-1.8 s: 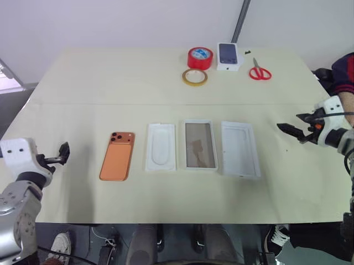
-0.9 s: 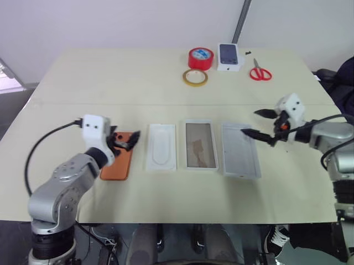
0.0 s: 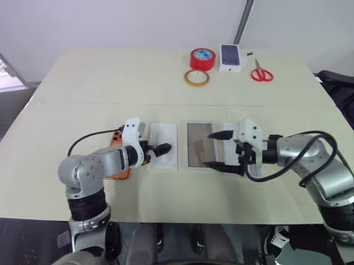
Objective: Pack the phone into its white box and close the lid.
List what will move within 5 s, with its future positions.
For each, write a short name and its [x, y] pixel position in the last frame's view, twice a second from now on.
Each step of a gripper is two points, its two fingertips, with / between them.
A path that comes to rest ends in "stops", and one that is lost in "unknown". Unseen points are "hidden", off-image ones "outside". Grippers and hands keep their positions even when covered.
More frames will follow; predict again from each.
white insert tray: [161, 147] [168, 149] [158, 136] [147, 130] [155, 130] [166, 136] [169, 140] [168, 141] stops
white box base with brown interior: [200, 145] [200, 145] [200, 145] [180, 142] [170, 141] [170, 142] [170, 142] [168, 142] stops
left gripper: [171, 146]/[155, 148] [160, 146]/[159, 151] [149, 135]/[147, 139] [139, 129]/[137, 134] [146, 129]/[145, 134] [157, 135]/[156, 139] [164, 134]/[156, 140] [150, 135]/[134, 134] [137, 147]/[120, 139] [134, 160]/[119, 149] [134, 157]/[118, 147]
right gripper: [203, 163]/[207, 136] [198, 183]/[201, 156] [197, 171]/[198, 166] [174, 168]/[176, 163] [179, 159]/[183, 145] [191, 149]/[197, 131] [190, 145]/[197, 127] [179, 134]/[183, 126] [168, 128]/[169, 125] [163, 129]/[164, 126] [160, 128]/[161, 126]

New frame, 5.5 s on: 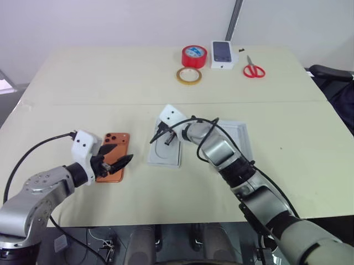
orange phone: [112, 157] [112, 157] [112, 157] [112, 157] [114, 158] [115, 157] [114, 155] [113, 156] [112, 156] [128, 150] [148, 143]
left gripper: [133, 155]/[117, 145] [133, 156]/[117, 146] [117, 150]/[97, 146] [115, 154]/[95, 154] [119, 158]/[101, 161] [123, 158]/[106, 162] [124, 156]/[110, 161] [120, 155]/[113, 159] [114, 155]/[111, 158] [129, 149]/[126, 152] [149, 141]/[146, 144]
right gripper: [157, 128]/[158, 125] [163, 136]/[164, 134] [151, 134]/[152, 132] [131, 151]/[131, 149] [122, 161]/[123, 158] [123, 161]/[123, 158] [123, 161]/[123, 158] [121, 161]/[121, 158] [122, 159]/[123, 156] [148, 151]/[148, 149] [179, 142]/[179, 140]

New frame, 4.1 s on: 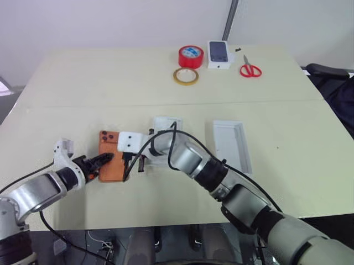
orange phone: [112, 156] [132, 149] [152, 142] [169, 137] [172, 139] [170, 140] [170, 141] [173, 141] [197, 148] [210, 152] [219, 155]
white box base with brown interior: [167, 142] [168, 142] [169, 142] [170, 142] [170, 142] [170, 142] [170, 142] [173, 142] [197, 149] [210, 153] [219, 156]
white box lid with orange phone picture: [232, 148] [234, 148] [237, 149] [238, 149] [238, 149] [238, 149] [238, 149] [238, 149] [245, 151] [254, 154] [262, 155]
left gripper: [113, 155]/[111, 158] [133, 147]/[130, 150] [153, 140]/[150, 143] [169, 135]/[166, 138] [172, 134]/[167, 137] [155, 128]/[144, 131] [147, 134]/[140, 136] [155, 142]/[154, 144] [181, 150]/[180, 152] [194, 154]/[193, 156] [201, 155]/[200, 157]
right gripper: [123, 158]/[123, 156] [154, 149]/[154, 147] [185, 140]/[185, 138] [209, 132]/[210, 131] [208, 135]/[208, 133] [205, 136]/[206, 134] [197, 137]/[198, 135] [189, 143]/[190, 141] [212, 152]/[212, 150] [224, 156]/[225, 154] [234, 159]/[234, 156]

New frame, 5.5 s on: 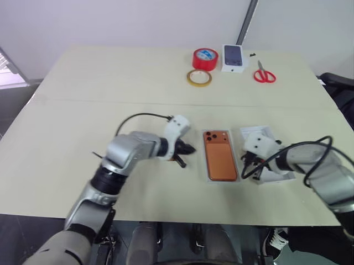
white box lid with orange phone picture: [267, 155] [267, 155] [268, 155] [248, 116] [232, 121] [216, 137] [211, 150] [217, 153] [217, 153] [220, 153] [223, 153]
left gripper: [196, 149]/[195, 151] [175, 152]/[174, 153] [179, 153]/[178, 155] [163, 141]/[162, 142] [173, 140]/[172, 142] [190, 143]/[189, 144] [203, 145]/[202, 146] [192, 144]/[191, 146] [194, 151]/[193, 153] [202, 156]/[200, 157] [204, 154]/[203, 156]
right gripper: [241, 159]/[242, 157] [241, 154]/[258, 141] [242, 153]/[247, 151] [233, 114]/[237, 112] [228, 114]/[232, 112] [225, 124]/[227, 123] [230, 129]/[235, 126] [238, 137]/[242, 135] [237, 144]/[239, 142] [237, 146]/[238, 144] [239, 148]/[240, 146]

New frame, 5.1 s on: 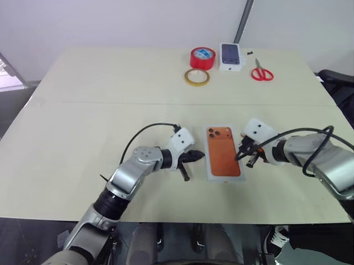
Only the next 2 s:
left gripper: [205, 154]/[204, 156] [204, 142]/[203, 144] [209, 140]/[208, 141] [185, 136]/[184, 138] [146, 123]/[145, 124]
right gripper: [239, 149]/[241, 146] [245, 147]/[247, 145] [241, 161]/[242, 160] [240, 155]/[241, 154] [247, 128]/[248, 126]

